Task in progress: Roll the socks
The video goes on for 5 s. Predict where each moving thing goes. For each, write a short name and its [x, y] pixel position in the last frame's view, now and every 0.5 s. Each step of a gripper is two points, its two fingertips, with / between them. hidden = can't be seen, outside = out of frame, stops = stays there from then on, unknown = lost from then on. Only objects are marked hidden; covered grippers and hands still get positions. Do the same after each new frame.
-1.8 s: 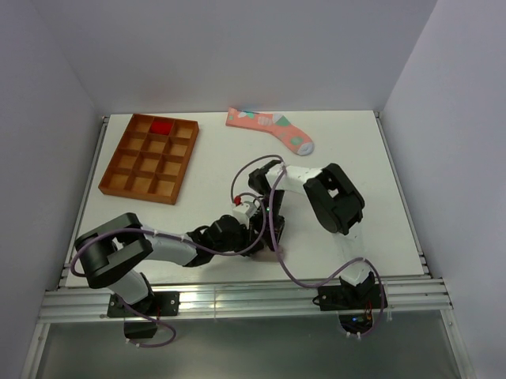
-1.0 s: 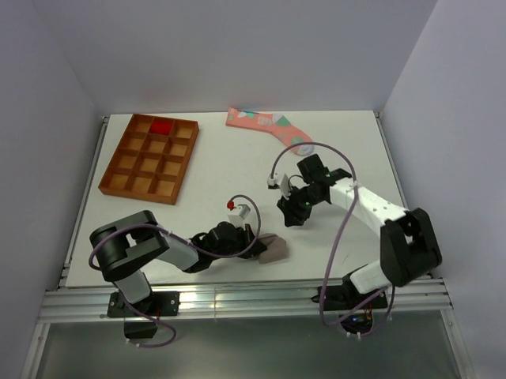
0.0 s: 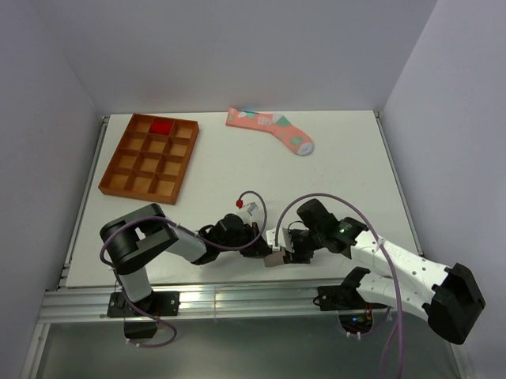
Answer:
robot's left gripper: [272, 252]/[272, 252] [272, 252]/[272, 252] [272, 252]/[272, 252] [258, 246]/[260, 246] [242, 245]/[249, 246] [253, 246]/[261, 249] [263, 246]/[267, 247] [267, 244]/[268, 245] [269, 243]/[270, 243] stops
robot's right gripper: [286, 261]/[283, 247] [284, 265]/[281, 251] [279, 256]/[278, 254] [274, 255]/[274, 252] [272, 254]/[272, 252] [272, 253]/[272, 251] [273, 253]/[274, 251] [276, 251]/[278, 247] [283, 242]/[285, 235] [289, 239]/[291, 228] [288, 252]/[287, 237]

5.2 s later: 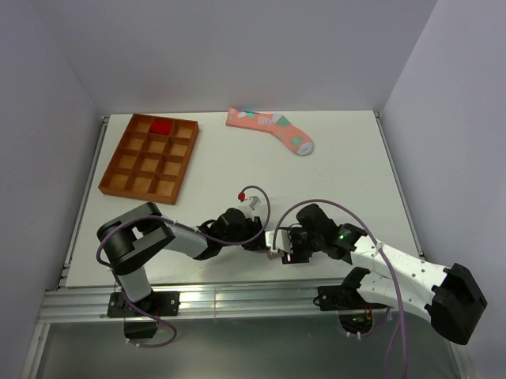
beige sock: [274, 249] [272, 249] [270, 248] [268, 245] [267, 239] [262, 223] [258, 205] [256, 191] [256, 188] stops
robot's left gripper: [272, 244]/[274, 244] [273, 244]/[274, 244] [271, 243]/[272, 243] [269, 241]/[270, 241] [254, 229]/[260, 227] [250, 224]/[256, 218] [250, 221]/[254, 212] [252, 203]/[257, 194] [252, 196]/[256, 186] [253, 191]/[256, 181] [252, 189]/[255, 181]
robot's right gripper: [286, 256]/[284, 241] [283, 257]/[281, 241] [281, 252]/[279, 241] [279, 250]/[278, 241] [277, 245]/[277, 237] [269, 227]/[271, 219] [262, 205]/[265, 198] [262, 195]/[266, 189] [260, 194]/[264, 188] [257, 195]/[262, 189] [254, 199]/[258, 193]

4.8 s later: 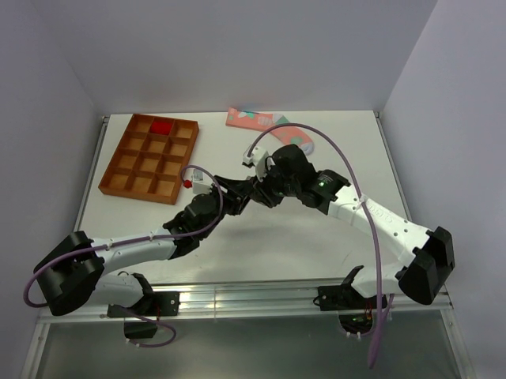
beige sock: [255, 186] [254, 187] [251, 184] [230, 163] [200, 130] [179, 104] [181, 112] [183, 120] [184, 126] stops
robot's left gripper: [252, 190]/[256, 180] [251, 189]/[254, 183] [250, 186]/[253, 181] [240, 178]/[243, 174] [189, 124]/[192, 119] [173, 100]/[175, 96] [177, 114]/[179, 110] [178, 123]/[180, 118] [179, 127]/[181, 122] [181, 130]/[184, 125] [179, 133]/[182, 129]
robot's right gripper: [254, 198]/[258, 192] [254, 201]/[257, 195] [254, 203]/[259, 192] [259, 204]/[266, 190] [288, 183]/[298, 171] [297, 173]/[308, 162] [296, 174]/[305, 163] [294, 175]/[303, 165] [294, 176]/[303, 166] [294, 179]/[302, 170] [294, 185]/[301, 176]

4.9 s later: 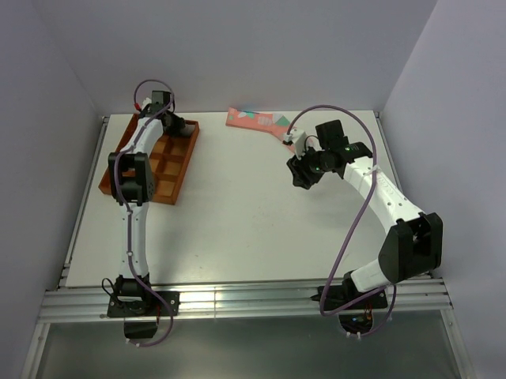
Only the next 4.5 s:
robot's left gripper: [180, 133]/[183, 128] [179, 134]/[181, 129] [179, 133]/[181, 128] [176, 134]/[180, 126] [175, 134]/[180, 126] [173, 129]/[178, 120] [175, 128]/[179, 120] [178, 136]/[183, 129] [176, 126]/[181, 117] [196, 127]/[203, 120]

